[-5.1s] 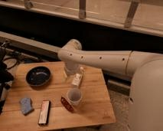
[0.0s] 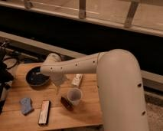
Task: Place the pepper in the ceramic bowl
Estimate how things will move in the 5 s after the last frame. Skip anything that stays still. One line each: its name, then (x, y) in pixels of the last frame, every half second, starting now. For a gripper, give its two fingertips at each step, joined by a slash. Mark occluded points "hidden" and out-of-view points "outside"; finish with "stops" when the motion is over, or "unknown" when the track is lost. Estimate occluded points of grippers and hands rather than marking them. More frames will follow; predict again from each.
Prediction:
red pepper: (67, 103) (67, 104) (67, 104) (67, 104) (68, 104) (68, 104) (68, 104) (68, 105) (68, 105) (69, 105) (69, 106)
robot's right gripper: (57, 94)/(70, 81) (56, 95)/(68, 82) (56, 96)/(67, 83) (55, 98)/(66, 84) (55, 99)/(66, 85) (59, 101)/(72, 88) (62, 104)/(75, 92) (63, 102)/(73, 93) (60, 103)/(74, 91) (61, 100)/(72, 91) (62, 103)/(76, 92)

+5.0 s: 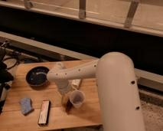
red pepper: (69, 106) (66, 104) (64, 102) (62, 100) (60, 98) (58, 96) (56, 94) (54, 92) (52, 90) (50, 87) (48, 85)
robot's right gripper: (62, 103)/(76, 92) (65, 105)/(79, 96) (66, 106)/(78, 97) (70, 103)/(74, 100) (70, 99)/(71, 99) (68, 94)/(69, 93) (64, 89)/(65, 88) (57, 83)/(57, 83) (49, 84)/(50, 83) (47, 88)/(48, 88) (46, 85)/(47, 84)

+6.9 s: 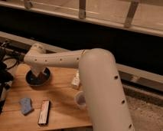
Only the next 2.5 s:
red pepper: (41, 76) (35, 72) (32, 72) (34, 74) (35, 76) (36, 77)
robot's right gripper: (39, 74)/(40, 74) (32, 69)/(33, 69) (25, 70)/(33, 65) (23, 74)/(38, 63) (24, 76)/(40, 64) (25, 77)/(41, 65)

